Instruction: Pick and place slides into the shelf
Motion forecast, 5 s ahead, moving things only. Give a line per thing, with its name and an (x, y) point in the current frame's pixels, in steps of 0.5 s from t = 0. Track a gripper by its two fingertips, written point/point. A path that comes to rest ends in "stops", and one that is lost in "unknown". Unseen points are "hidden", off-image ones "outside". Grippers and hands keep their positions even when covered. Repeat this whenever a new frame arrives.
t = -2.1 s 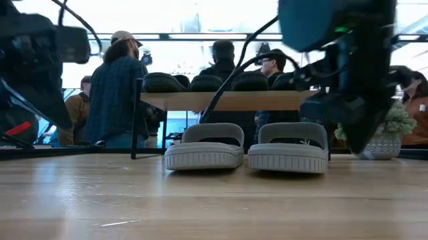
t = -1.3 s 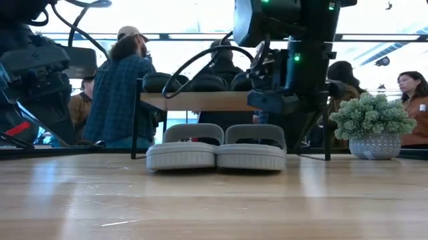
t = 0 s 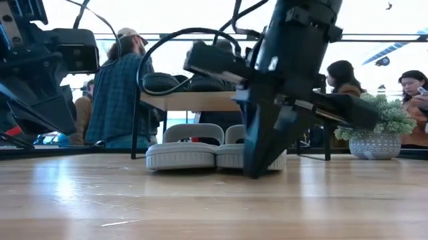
light grey slide sandal: (185, 148) (185, 148) (185, 148) (185, 148) (185, 148) (188, 148) (191, 148) (195, 147) (197, 147) stops
robot's left gripper: (69, 127)/(68, 126) (72, 127)/(72, 126) (71, 128)/(71, 127) (77, 119)/(76, 118) (131, 139)/(131, 139) (155, 150)/(155, 150) (183, 161)/(183, 161) (197, 165)/(197, 165) (208, 152)/(208, 152) (163, 138)/(163, 138) (155, 117)/(155, 117)
robot's right gripper: (249, 172)/(250, 172) (249, 159)/(249, 159) (253, 145)/(253, 145) (318, 136)/(318, 136) (407, 123)/(407, 123) outside outside outside outside (417, 139)/(417, 139) (361, 132)/(361, 132)

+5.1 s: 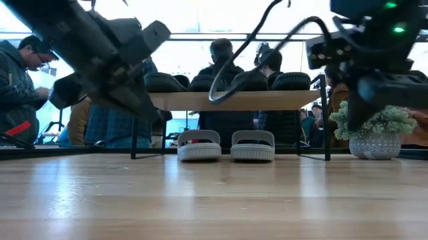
robot's left gripper: (152, 119)/(152, 119) (128, 74)/(128, 74) (102, 46)/(102, 46) (71, 78)/(71, 78) (64, 79)/(64, 79) (75, 109)/(75, 109) (121, 122)/(121, 122) (162, 129)/(162, 129) (203, 123)/(203, 123) (204, 144)/(204, 144) (195, 149)/(195, 149)
robot's right gripper: (351, 129)/(351, 129) (334, 127)/(334, 127) (340, 130)/(340, 130) (338, 136)/(338, 136) (336, 142)/(336, 142) (321, 138)/(321, 138) (305, 126)/(306, 126) (316, 128)/(316, 128) (367, 123)/(367, 123) (412, 123)/(412, 123) (421, 126)/(421, 126)

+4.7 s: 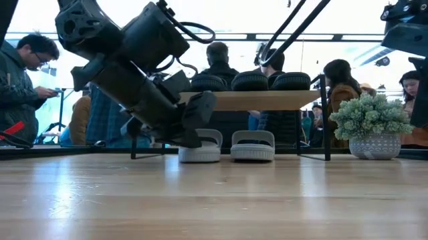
robot's left gripper: (199, 148)/(199, 148) (188, 151)/(188, 151) (201, 109)/(201, 109) (203, 113)/(203, 113) (200, 150)/(200, 150) (203, 155)/(203, 155) (215, 124)/(215, 124) (157, 66)/(157, 66) (101, 66)/(101, 66) (91, 90)/(91, 90) (91, 91)/(91, 91)
robot's right gripper: (421, 125)/(422, 125) (421, 126)/(421, 126) (421, 126)/(421, 126) (427, 128)/(427, 128) (426, 129)/(426, 129) (426, 129)/(426, 129) outside (352, 139)/(352, 139) (297, 122)/(297, 122) (269, 128)/(269, 128) (254, 144)/(254, 144)

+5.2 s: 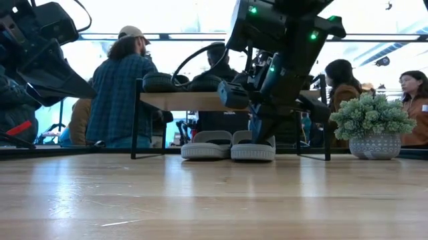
robot's left gripper: (92, 91)/(92, 91) (93, 90)/(93, 90) (93, 90)/(93, 90) (93, 90)/(93, 90) (96, 73)/(96, 73) outside (166, 1)/(166, 1) (136, 16)/(136, 16) (115, 27)/(115, 27) (100, 3)/(100, 3) (96, 8)/(96, 8)
robot's right gripper: (254, 144)/(254, 144) (242, 128)/(242, 128) (250, 150)/(250, 150) (256, 148)/(256, 148) (253, 101)/(253, 101) outside (268, 17)/(268, 17) (305, 39)/(305, 39) (318, 45)/(318, 45) (316, 41)/(316, 41) (331, 18)/(331, 18)

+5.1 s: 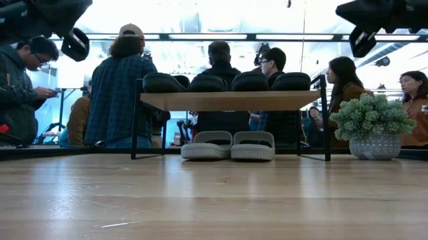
robot's left gripper: (95, 7)/(95, 7) (92, 9)/(92, 9) (94, 30)/(94, 30) (96, 49)/(96, 49) stops
robot's right gripper: (335, 12)/(335, 12) (356, 12)/(356, 12) (357, 26)/(357, 27) (361, 41)/(361, 41) (360, 46)/(360, 46) stops

